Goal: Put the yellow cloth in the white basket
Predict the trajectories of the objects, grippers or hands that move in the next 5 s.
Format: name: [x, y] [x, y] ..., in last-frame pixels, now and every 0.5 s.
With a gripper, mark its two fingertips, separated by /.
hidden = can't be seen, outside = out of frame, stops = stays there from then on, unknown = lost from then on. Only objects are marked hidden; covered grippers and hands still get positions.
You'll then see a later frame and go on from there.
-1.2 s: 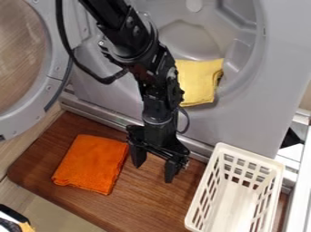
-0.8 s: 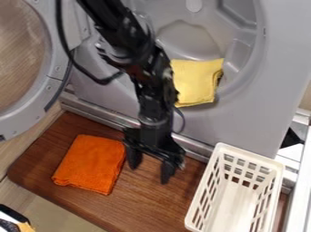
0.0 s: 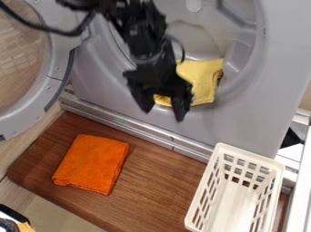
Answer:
yellow cloth: [189, 83] [189, 83] [190, 83] [192, 82] [190, 90] [192, 109] [221, 142] [235, 167] [240, 176] [236, 184] [231, 192]
black gripper: [147, 112]/[179, 121] [159, 82]/[192, 88] [166, 84]/[192, 88] [174, 85]/[192, 89] [176, 92]/[187, 95] [176, 109]/[186, 113] [205, 136]/[216, 142] [216, 158]/[226, 164] [221, 167]/[230, 172] [213, 158]/[233, 170] [206, 150]/[237, 167]

